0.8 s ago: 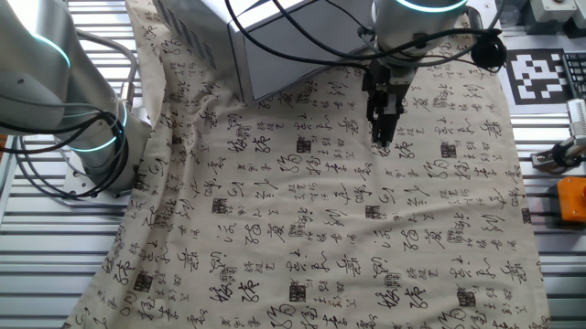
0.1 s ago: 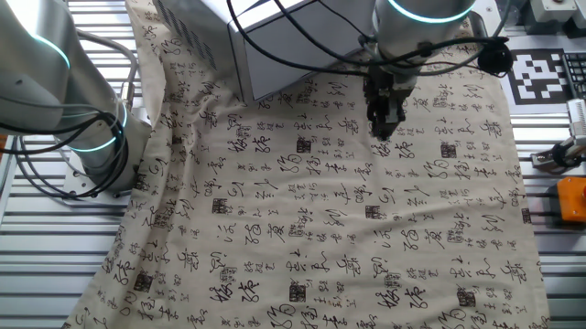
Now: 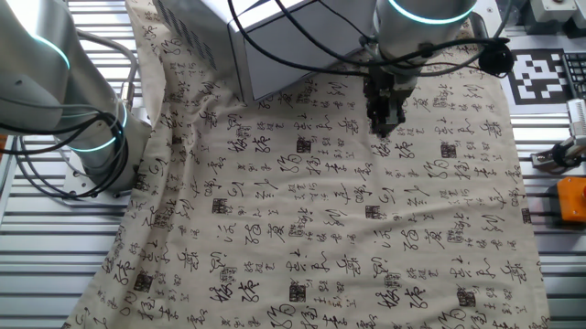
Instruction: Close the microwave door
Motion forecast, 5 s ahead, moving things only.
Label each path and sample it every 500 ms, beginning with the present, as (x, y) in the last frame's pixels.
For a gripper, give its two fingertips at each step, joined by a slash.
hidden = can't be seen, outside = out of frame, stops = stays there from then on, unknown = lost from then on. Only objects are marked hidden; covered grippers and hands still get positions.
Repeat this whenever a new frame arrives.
gripper: (371, 101)/(376, 132) (372, 115)/(373, 119) (373, 116)/(373, 116) (373, 98)/(373, 98) (372, 83)/(372, 83) (372, 83)/(372, 83) (369, 83)/(369, 83) (371, 65)/(371, 65) (369, 36)/(369, 36) (362, 12)/(362, 12) outside

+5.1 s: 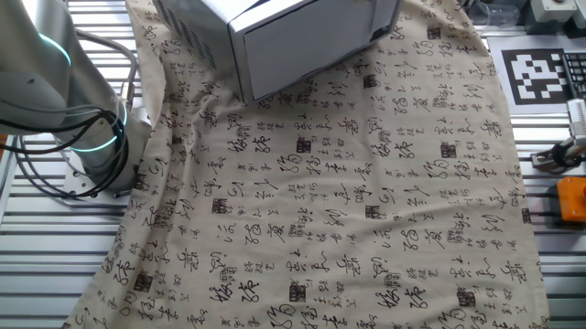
gray microwave door: (322, 34) (321, 32) (318, 30) (314, 27) (313, 27) (312, 27) stops

